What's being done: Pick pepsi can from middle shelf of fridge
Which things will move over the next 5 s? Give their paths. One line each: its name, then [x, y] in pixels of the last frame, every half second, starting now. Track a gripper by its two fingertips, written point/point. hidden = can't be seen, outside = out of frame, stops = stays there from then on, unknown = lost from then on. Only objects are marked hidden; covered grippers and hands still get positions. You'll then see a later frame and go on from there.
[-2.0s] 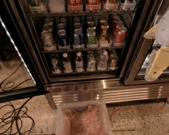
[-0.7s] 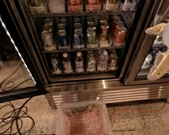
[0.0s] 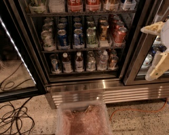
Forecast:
robot gripper: [147, 79]/[142, 30] [146, 78]/[143, 30] [137, 77]/[142, 31] [128, 76]/[139, 32] [124, 76]/[137, 35] [120, 76]/[136, 36] [119, 75]/[135, 34] [115, 76]/[132, 36] [111, 76]/[130, 38] [110, 76]/[126, 39] [105, 75]/[123, 42]

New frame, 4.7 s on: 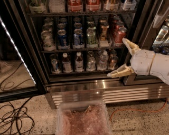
robot gripper: [108, 75]/[124, 40] [104, 75]/[122, 43] [102, 74]/[121, 44] [103, 75]/[119, 44] [104, 76]/[118, 45] [100, 77]/[114, 47] [95, 79]/[109, 50] [92, 80]/[106, 52] [89, 79]/[104, 51] [85, 77]/[100, 50] [83, 75]/[97, 48]

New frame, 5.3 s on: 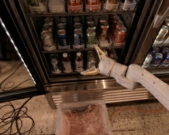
robot gripper: [81, 73]/[96, 47] [81, 74]/[94, 47] [79, 74]/[91, 47] [75, 75]/[87, 48] [73, 73]/[86, 46] [72, 71]/[85, 44] [71, 69]/[83, 41] [71, 70]/[84, 42] [71, 68]/[86, 42] [71, 67]/[86, 41] [70, 66]/[85, 41]

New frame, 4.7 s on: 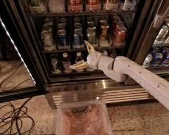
robot gripper: [70, 67]/[86, 41] [69, 65]/[85, 41] [69, 63]/[85, 40] [68, 62]/[85, 39] [67, 61]/[85, 38] [64, 57]/[83, 36] [63, 56]/[83, 35] [63, 56]/[84, 35] [63, 55]/[84, 36] [62, 55]/[84, 36] [61, 53]/[84, 35]

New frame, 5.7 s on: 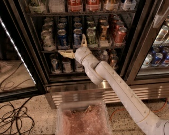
robot gripper: [59, 51]/[83, 35] [60, 50]/[82, 35] [59, 50]/[83, 35] [59, 52]/[84, 35] [59, 52]/[84, 35] [61, 49]/[86, 32] [63, 48]/[87, 31] [64, 49]/[88, 31] [65, 49]/[88, 31] [65, 51]/[87, 32] [64, 55]/[87, 37]

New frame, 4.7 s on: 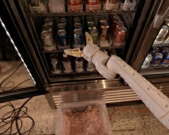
robot gripper: [65, 51]/[86, 33] [64, 54]/[86, 37] [65, 52]/[84, 37] [66, 50]/[82, 38] [65, 51]/[83, 38] [65, 52]/[84, 39] [64, 52]/[85, 41] [64, 51]/[85, 41] [64, 50]/[85, 40] [64, 48]/[85, 38] [65, 46]/[85, 36]

